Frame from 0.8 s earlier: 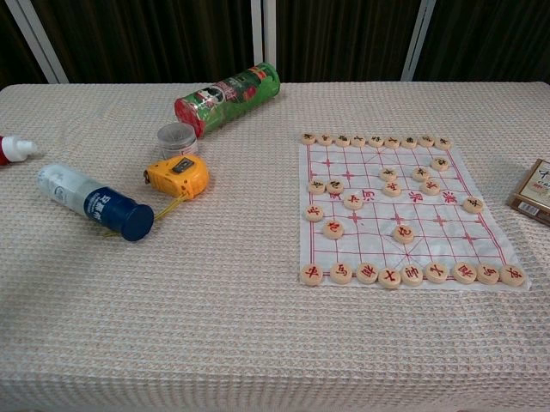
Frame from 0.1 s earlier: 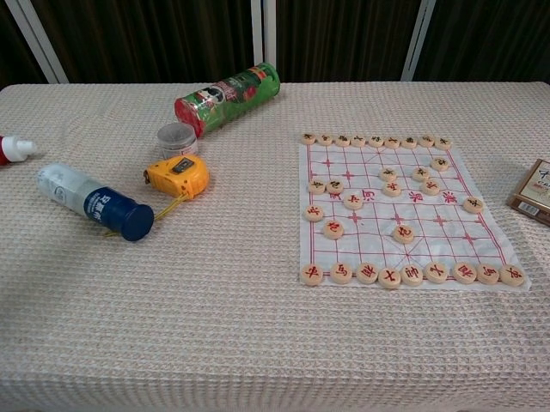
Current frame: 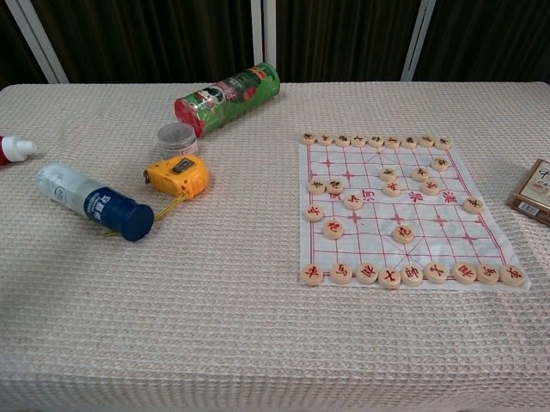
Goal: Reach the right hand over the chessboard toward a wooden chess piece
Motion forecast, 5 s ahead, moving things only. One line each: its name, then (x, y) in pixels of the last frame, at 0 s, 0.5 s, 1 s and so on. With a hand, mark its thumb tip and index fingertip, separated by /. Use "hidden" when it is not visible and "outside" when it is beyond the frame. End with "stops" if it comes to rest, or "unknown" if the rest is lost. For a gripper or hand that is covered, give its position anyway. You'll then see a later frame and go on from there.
round wooden chess piece with red character: (391, 189) (391, 189) (391, 189) (391, 189) (391, 189) (391, 189) (391, 189) (392, 187) (393, 175) (393, 168) (392, 170)
five-fingered robot hand: outside outside outside (497, 180)/(469, 140) (431, 193)/(411, 163) (402, 197)/(384, 172) (393, 198)/(378, 177) (394, 197)/(383, 179) (394, 185)/(387, 168) (394, 178)/(387, 162) (393, 177)/(383, 158)

